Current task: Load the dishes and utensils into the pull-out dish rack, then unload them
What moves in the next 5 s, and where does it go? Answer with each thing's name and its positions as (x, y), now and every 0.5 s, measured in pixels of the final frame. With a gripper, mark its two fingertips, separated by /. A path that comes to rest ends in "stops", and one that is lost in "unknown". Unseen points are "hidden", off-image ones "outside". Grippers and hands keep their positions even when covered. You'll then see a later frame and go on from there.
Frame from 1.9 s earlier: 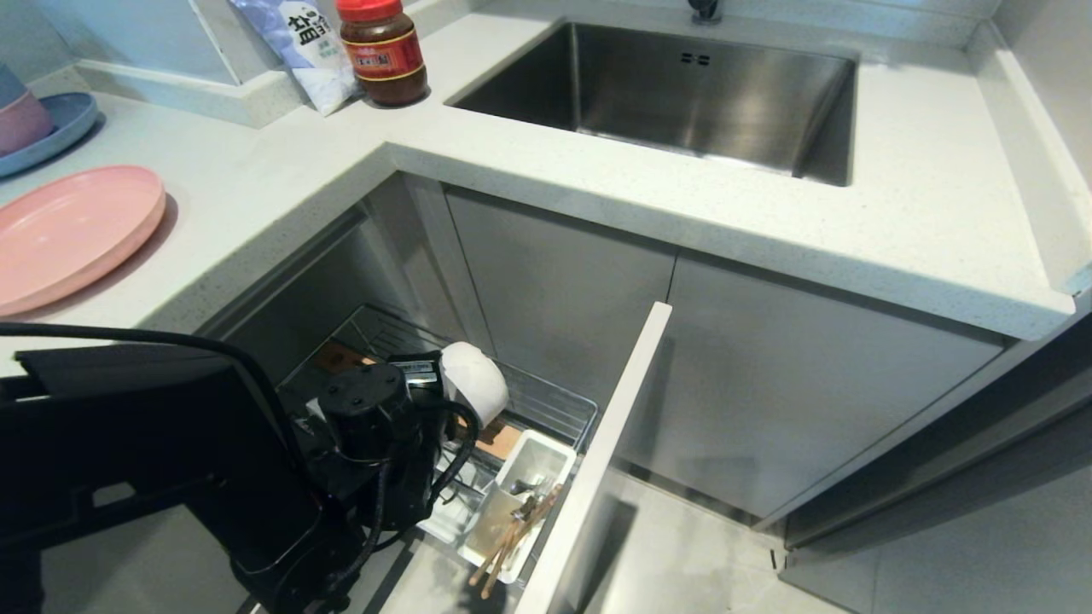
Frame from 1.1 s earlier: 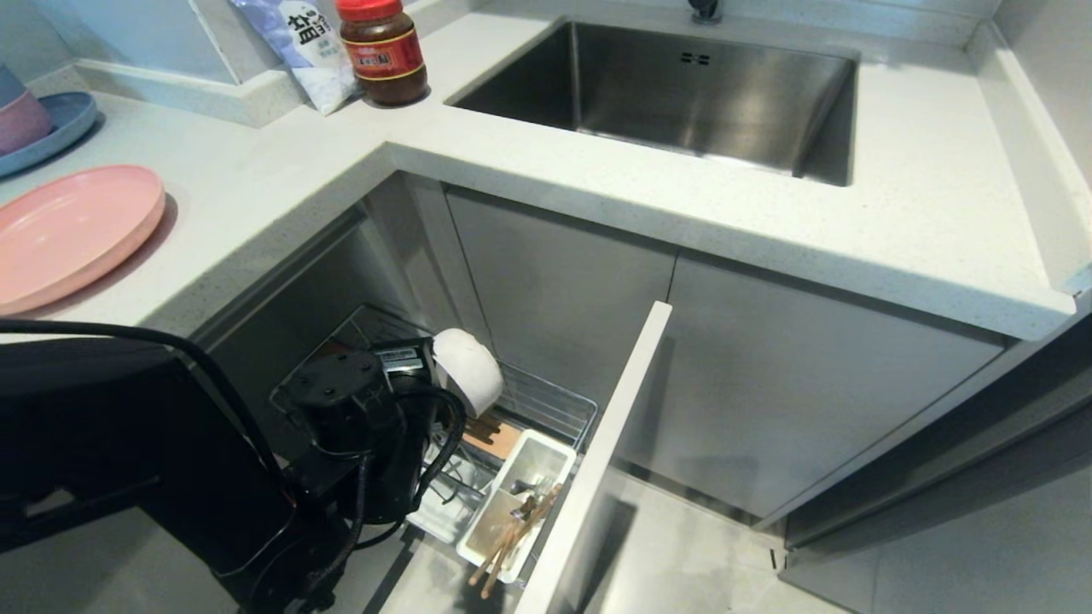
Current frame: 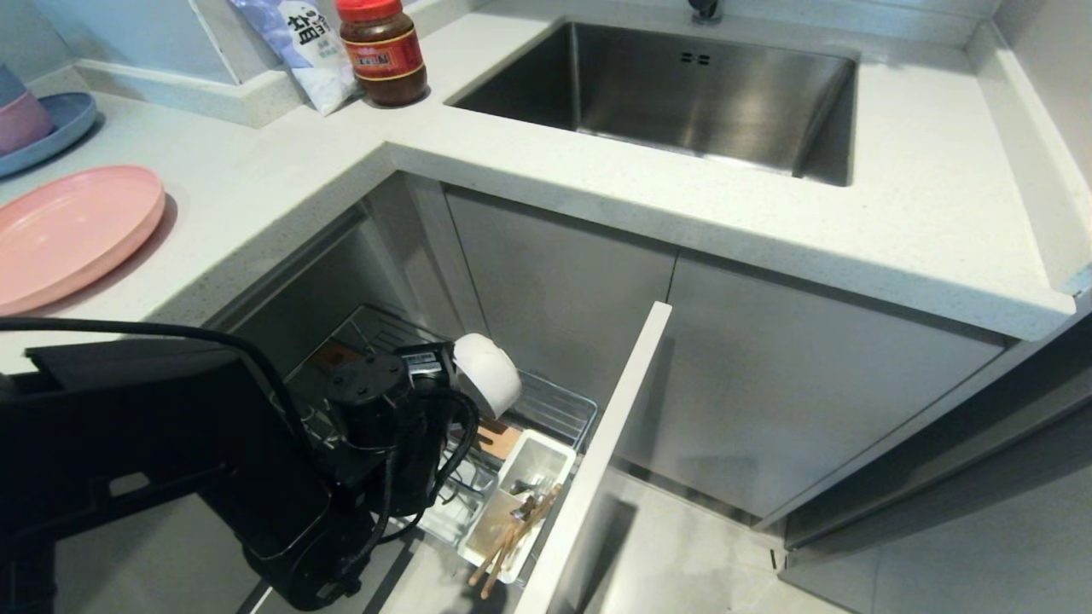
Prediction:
robot's left gripper: (454, 348)/(454, 347) (460, 353)/(460, 352) (463, 357)/(463, 356) (464, 358)/(464, 357) (466, 371)/(462, 349) (467, 389)/(460, 337) (468, 392)/(464, 340) (455, 345)/(455, 344) (450, 330)/(450, 329) (428, 301)/(428, 300) (359, 267)/(358, 265)

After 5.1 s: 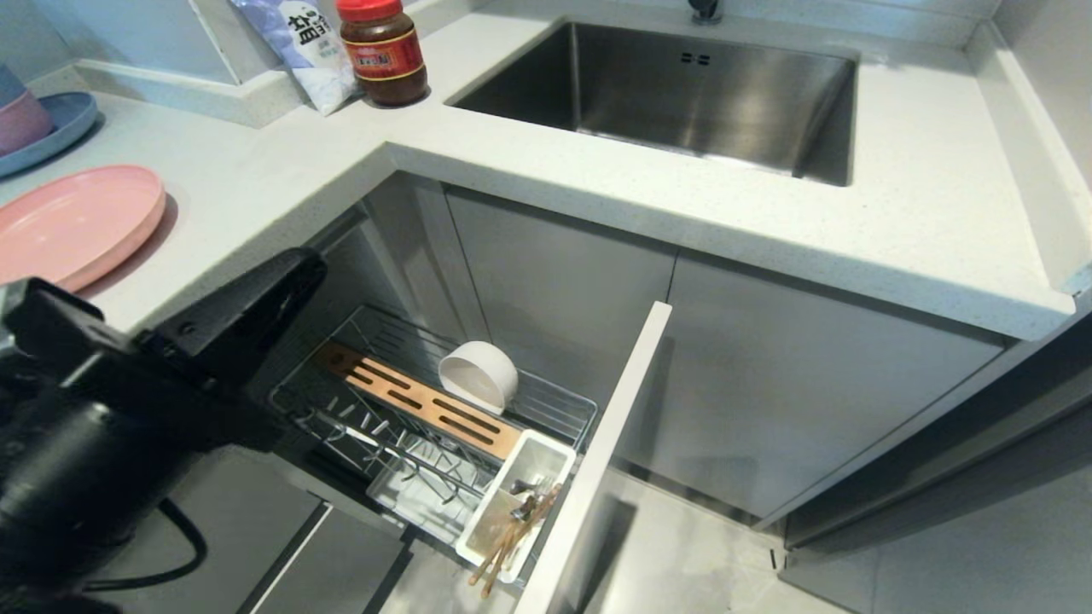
robot's left gripper: (319, 260)/(317, 258) (144, 191)/(142, 189) outside outside outside (29, 159)/(31, 159) (26, 179)/(82, 175) (38, 207)/(148, 198) (60, 214)/(179, 192) (86, 229)/(205, 204) (96, 230)/(204, 207)

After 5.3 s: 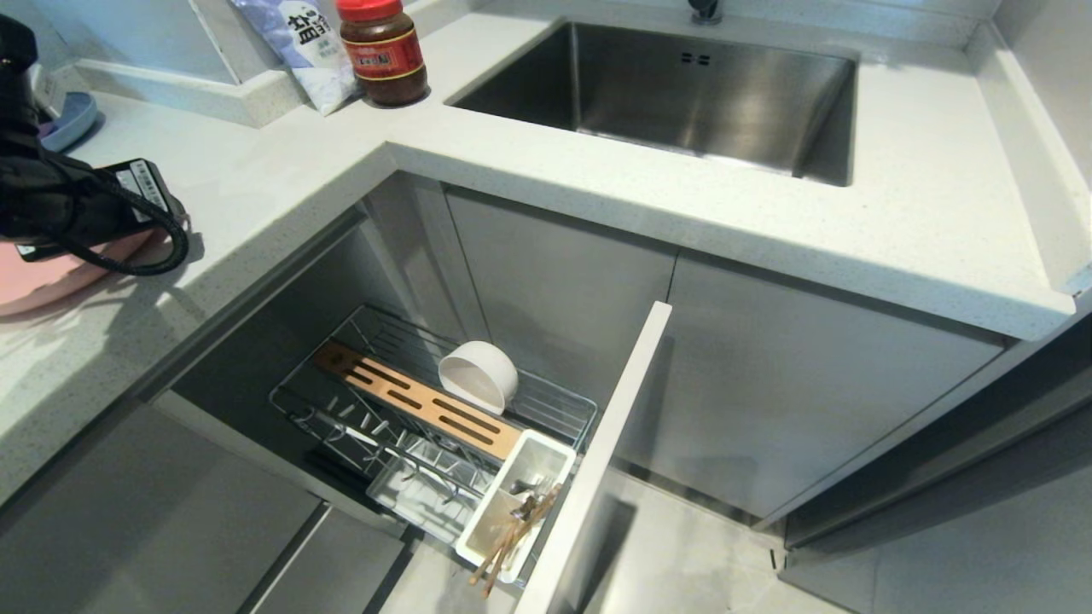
pink plate: (63, 239) (49, 244) (38, 249) hidden hidden hidden (218, 119) (348, 210) (401, 380) (399, 395) (402, 399)
robot's left gripper: (117, 226)/(185, 211) (143, 218)/(154, 216) (111, 194)/(119, 192) outside outside outside outside (319, 46)/(320, 41) (359, 260)/(360, 256) (333, 293)/(333, 290) (340, 342)/(339, 339)

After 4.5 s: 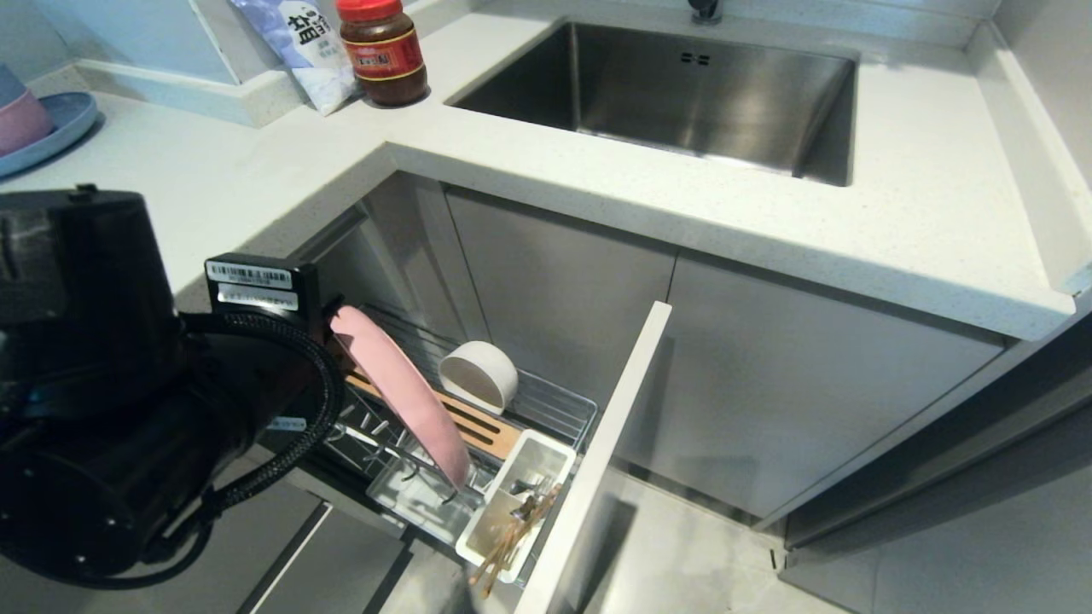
pink plate: (399, 396) (402, 400) (406, 403) (411, 409) (420, 420) (420, 424) stops
robot's left gripper: (335, 298)/(335, 295) (338, 344)/(338, 341) (341, 354)/(341, 351) (348, 340)/(348, 337) (363, 354)/(362, 351) (367, 366)/(367, 364) (362, 375)/(362, 373) (364, 383)/(364, 380) (364, 412)/(363, 371) (366, 438)/(368, 369) (363, 446)/(368, 361)

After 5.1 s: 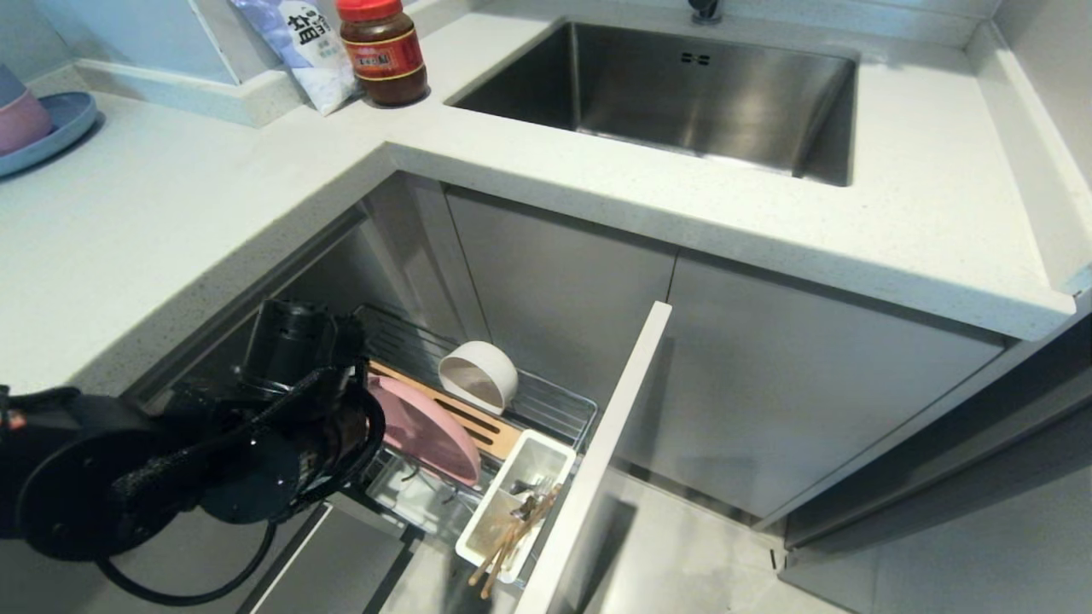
robot's left gripper: (359, 449)/(366, 359) (332, 421)/(337, 361) (184, 276)/(184, 274) outside outside outside outside outside outside stops

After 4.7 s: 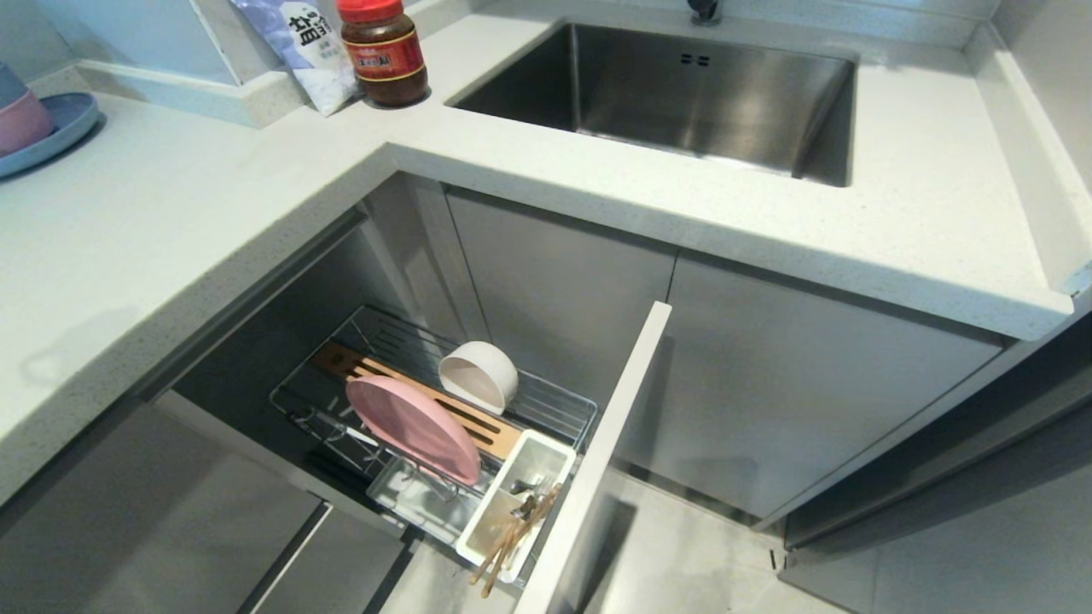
robot's left gripper: outside outside (314, 144)/(315, 142) (381, 318)/(383, 317) (379, 393)/(400, 377) (373, 415)/(432, 361) (380, 433)/(445, 369) (375, 449)/(444, 384) (385, 448)/(441, 397) (411, 428)/(424, 416) (418, 416)/(431, 403)

